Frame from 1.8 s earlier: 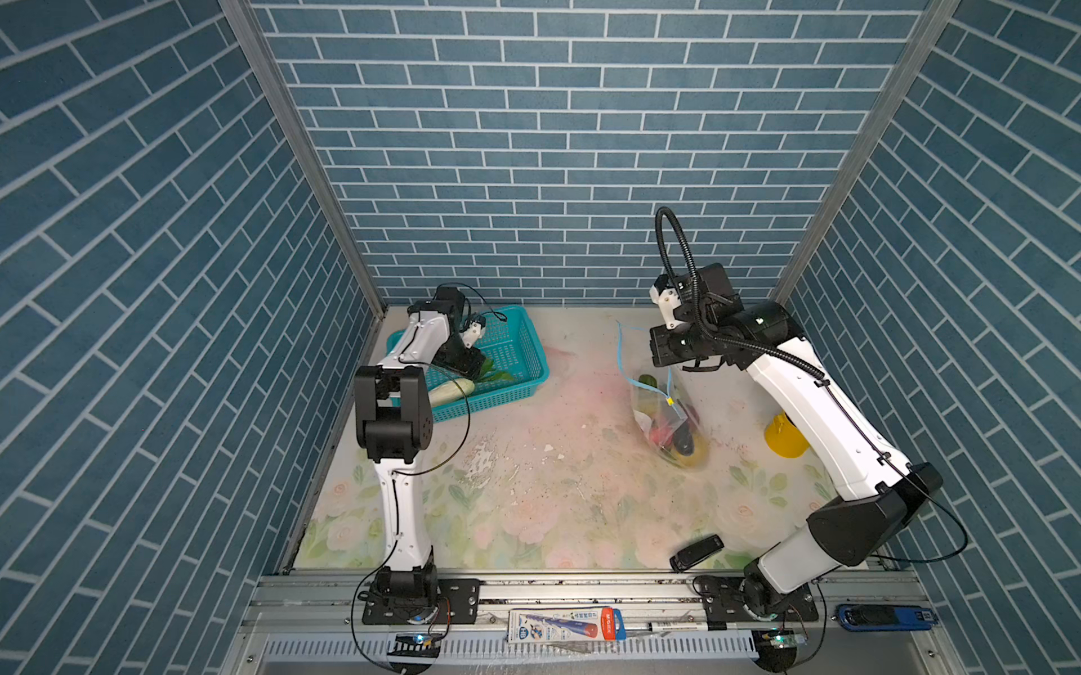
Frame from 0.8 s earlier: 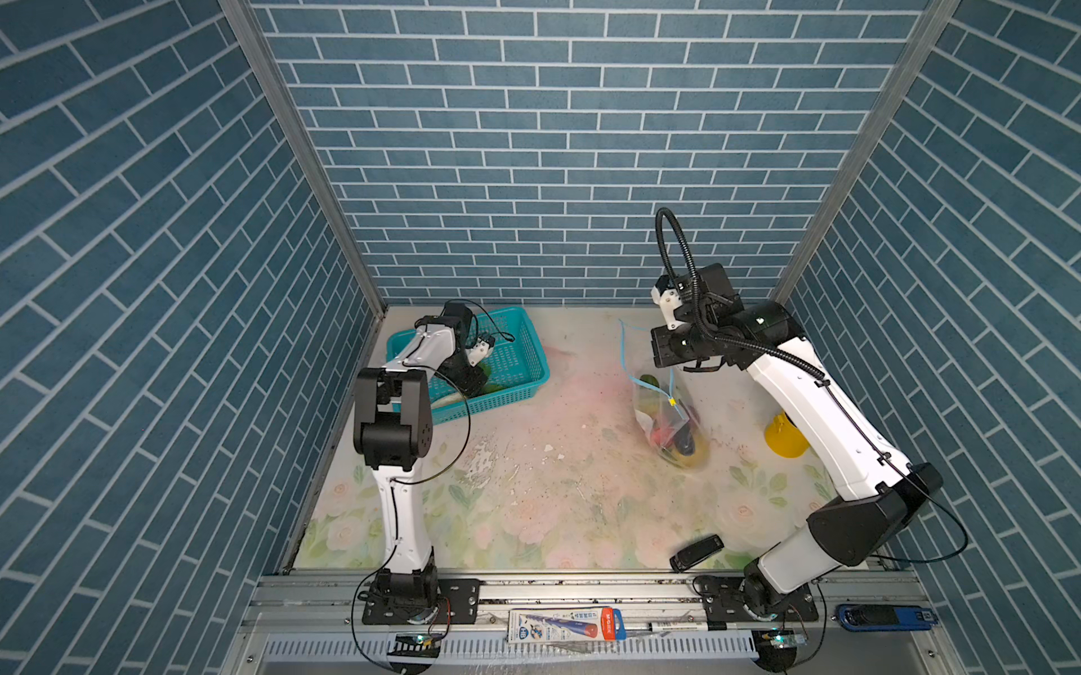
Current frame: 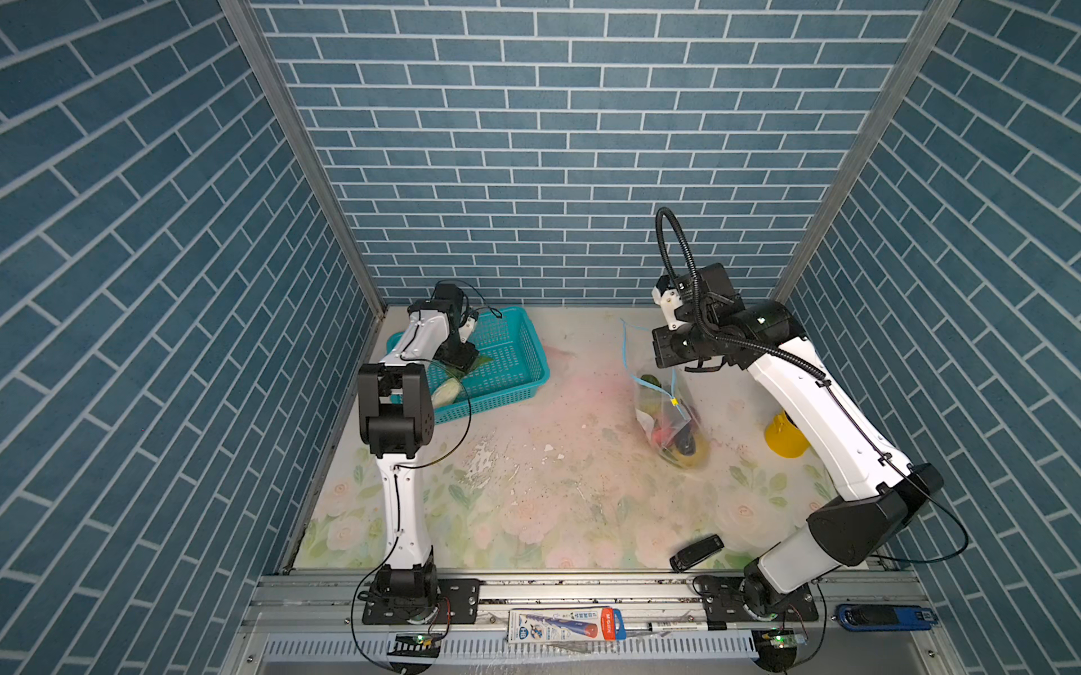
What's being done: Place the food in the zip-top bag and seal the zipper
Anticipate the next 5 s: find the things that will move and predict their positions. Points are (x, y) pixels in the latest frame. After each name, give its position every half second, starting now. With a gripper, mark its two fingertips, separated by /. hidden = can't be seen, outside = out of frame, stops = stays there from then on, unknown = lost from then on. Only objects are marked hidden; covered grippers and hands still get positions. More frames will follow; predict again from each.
white radish with green leaves: (454, 381) (453, 381) (454, 381) (455, 381) (456, 375) (480, 351) (525, 337) (575, 323) (620, 317) (634, 321) (637, 348)
clear zip-top bag with blue zipper: (665, 413) (665, 413) (665, 413) (665, 413) (665, 413) (665, 413) (663, 412) (658, 412) (654, 410) (648, 407) (638, 404)
robot's left gripper: (443, 356)/(468, 366) (441, 368)/(467, 377) (444, 387)/(470, 394) (445, 390)/(464, 395) (451, 375)/(467, 378) (474, 343)/(489, 344) (522, 329)/(536, 331) (570, 315)/(583, 321) (614, 311)/(626, 322) (629, 316)/(640, 329) (634, 337)/(647, 351)

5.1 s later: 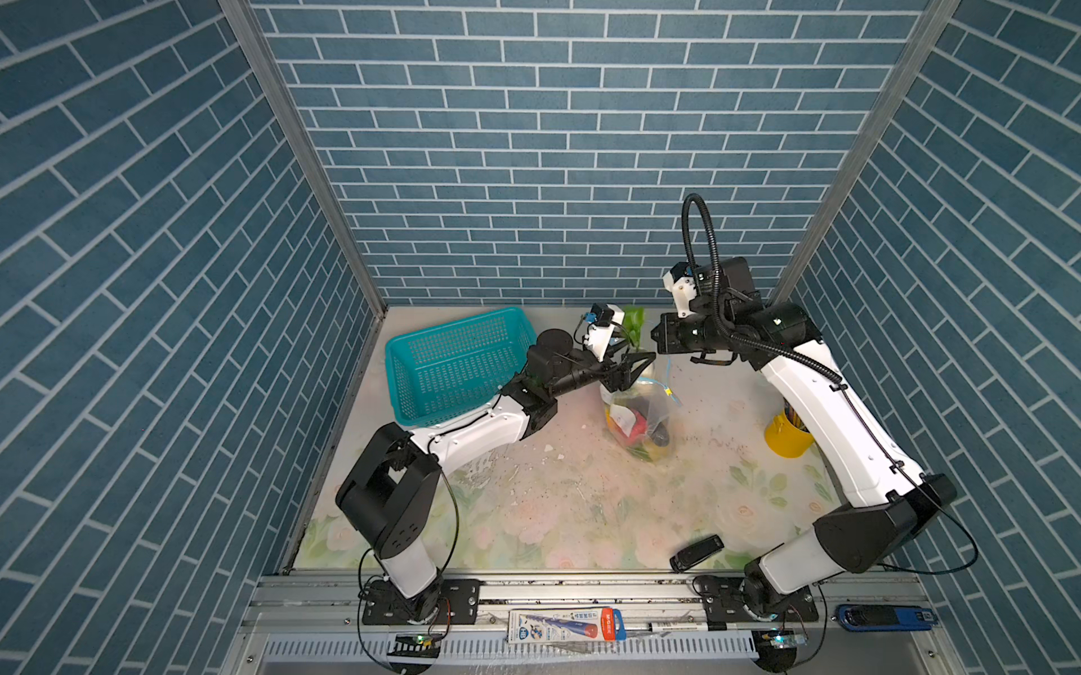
white radish with green leaves: (635, 358) (631, 370) (627, 383) (624, 382) (621, 385) (616, 390) (610, 396) (566, 422) (558, 419) stops
clear zip-top bag with blue zipper: (638, 403) (638, 400) (637, 397) (636, 397) (633, 399) (630, 403) (626, 406) (569, 424) (551, 427) stops
teal plastic basket: (468, 364) (468, 364) (468, 364) (463, 346) stops
robot's left gripper: (631, 338)/(650, 357) (570, 358)/(603, 381) (490, 413)/(525, 410) (476, 374)/(507, 365) (537, 350)/(565, 349) (588, 360)/(606, 359) (604, 360)/(605, 360) (568, 389)/(568, 389) (537, 387)/(537, 387) stops
robot's right gripper: (653, 334)/(654, 334) (654, 333)/(655, 333) (651, 334)/(652, 334) (646, 336)/(647, 336) (638, 339)/(639, 339) (633, 342)/(634, 342) (630, 344)/(631, 344) (584, 350)/(584, 350) (604, 364)/(612, 353) (613, 416)/(618, 396) (604, 410)/(606, 401)

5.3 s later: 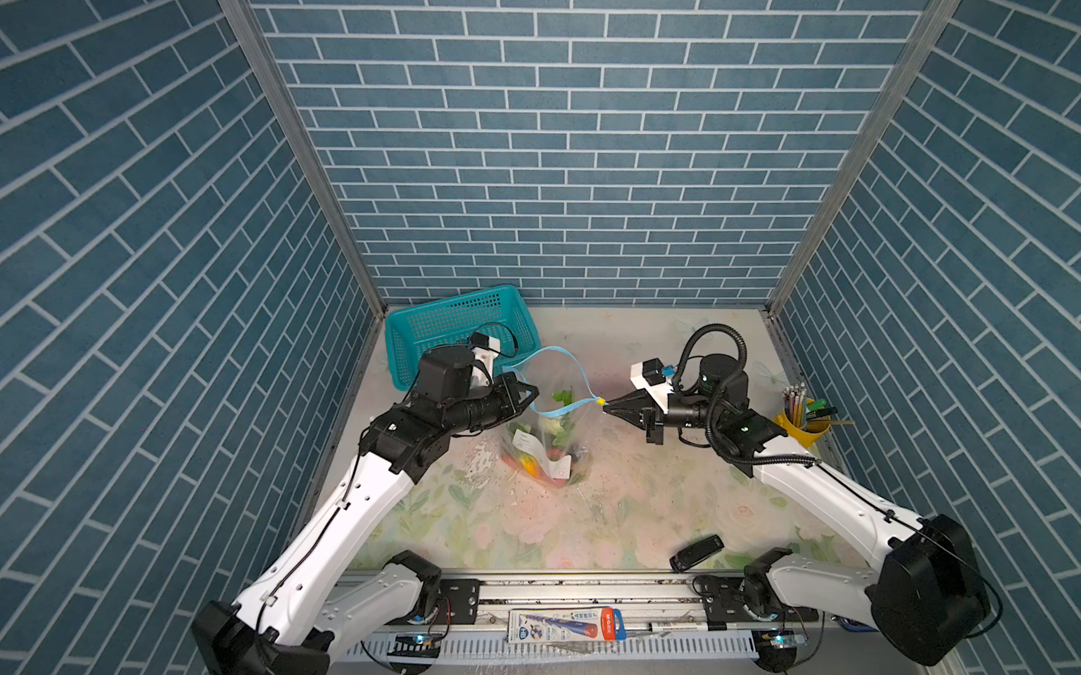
white radish with green leaves: (557, 420) (570, 415) (587, 411) (592, 414) (594, 415) stops
clear zip-top bag with blue zipper: (547, 424) (563, 424) (580, 424) (584, 425) (586, 425) (588, 425) (589, 432) (601, 430) stops
robot's left gripper: (536, 391)/(536, 391) (512, 361)/(532, 363) (608, 335)/(623, 355) (633, 361)/(640, 382) (635, 373)/(637, 379) (628, 375)/(629, 378) (587, 384)/(589, 386) (550, 398)/(551, 401) (536, 401)/(538, 403) (558, 402)/(560, 404) (569, 400)/(570, 403)
robot's right gripper: (605, 408)/(605, 406) (616, 382)/(616, 381) (630, 381)/(629, 380) (637, 380)/(637, 379) (640, 378)/(639, 377) (643, 377)/(643, 376) (649, 374)/(649, 373) (657, 367)/(657, 366) (659, 365)/(659, 364) (657, 377)/(665, 344) (615, 404)/(614, 371)

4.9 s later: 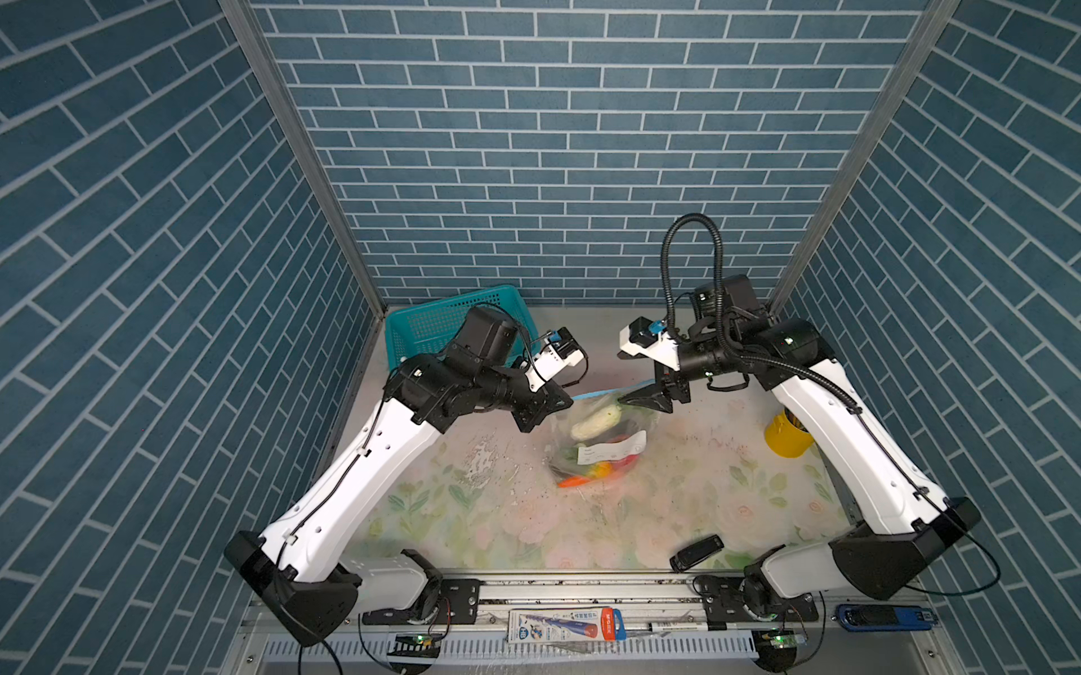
white radish with green leaves: (601, 418) (598, 422) (618, 439) (618, 456) (613, 429) (607, 417) stops
clear zip-top bag with blue zipper: (600, 437) (600, 437) (608, 454) (604, 457) (610, 423) stops
robot's left gripper: (569, 400)/(570, 403) (567, 404)/(568, 407) (539, 420)/(556, 459) (542, 438)/(559, 475) (596, 446)/(611, 471) (608, 429)/(621, 443) (581, 421)/(604, 444) (477, 414)/(517, 423) (440, 389)/(481, 392) (425, 401)/(465, 401) (423, 396)/(463, 395)
robot's right gripper: (621, 400)/(620, 358) (610, 392)/(610, 391) (607, 415)/(607, 413) (605, 395)/(605, 394) (614, 363)/(615, 362) (615, 357)/(620, 349) (637, 317)/(649, 304) (665, 422)/(684, 410) (715, 407)/(740, 406) (712, 401)/(754, 402) (709, 402)/(750, 402)

